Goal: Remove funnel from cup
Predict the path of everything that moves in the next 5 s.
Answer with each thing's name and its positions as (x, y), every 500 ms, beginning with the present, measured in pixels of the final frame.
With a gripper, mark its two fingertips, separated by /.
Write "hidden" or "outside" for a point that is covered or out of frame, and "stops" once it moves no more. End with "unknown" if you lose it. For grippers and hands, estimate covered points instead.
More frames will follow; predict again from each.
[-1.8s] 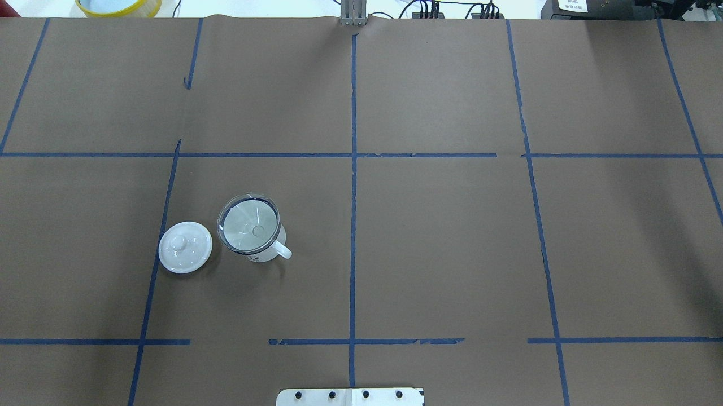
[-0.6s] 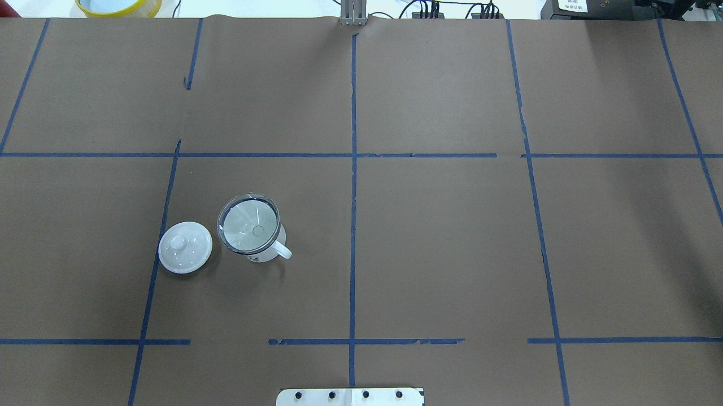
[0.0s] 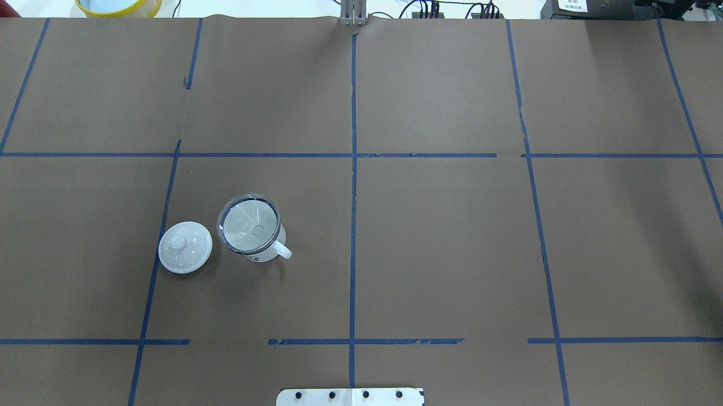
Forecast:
clear glass funnel: (249, 224) (249, 224) (249, 224) (249, 224) (249, 224) (246, 224) (241, 210) (243, 152) (246, 112) (246, 82) (233, 83)
robot's left gripper: outside (26, 94)/(68, 101) (185, 153)/(231, 150) (251, 205)/(297, 199) (267, 216)/(298, 212) (275, 217)/(277, 217) (268, 206)/(270, 206) (265, 133)/(266, 132) (271, 70)/(272, 68) (247, 59)/(247, 58) (234, 61)/(234, 60)

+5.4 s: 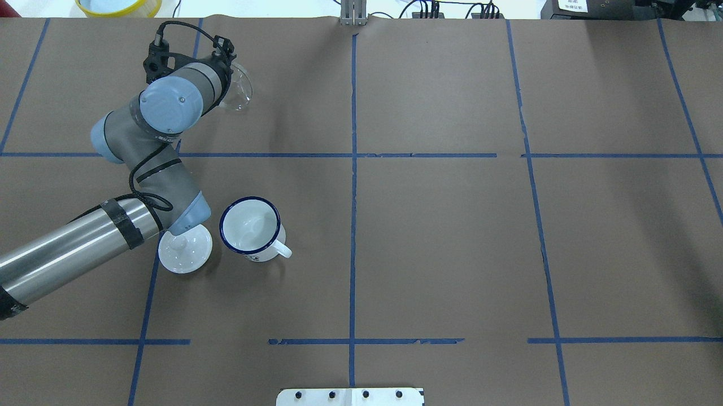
robot's left gripper: (229, 67)/(232, 57) (217, 79)/(231, 49) (189, 113)/(221, 89) (147, 150)/(194, 142) (146, 192)/(192, 193) (145, 221)/(189, 224) (159, 240)/(201, 242) (160, 243)/(201, 245) (160, 243)/(199, 245) (169, 243)/(193, 245) (171, 239)/(187, 240)

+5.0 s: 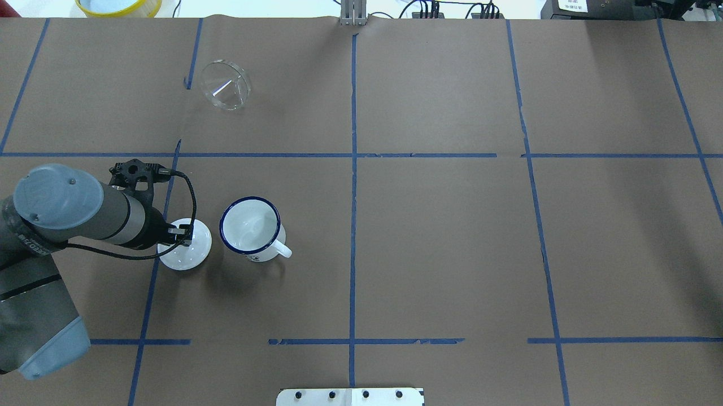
white round lid: (184, 244) (177, 227) (197, 212) (222, 216) (245, 225) stops
robot's left gripper: (171, 240)/(187, 241) (155, 224)/(172, 224) (174, 209)/(193, 207) (219, 207)/(237, 204) (231, 222)/(250, 219) (235, 222)/(253, 219) (233, 222)/(251, 219) (233, 222)/(251, 219) (231, 223)/(253, 219) (213, 219)/(261, 212) (140, 156)/(190, 160)

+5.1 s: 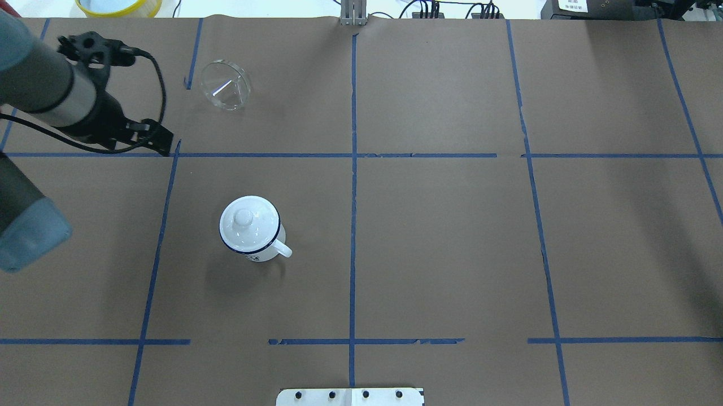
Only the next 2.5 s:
robot's left gripper: (113, 144)/(163, 151) outside outside outside stops

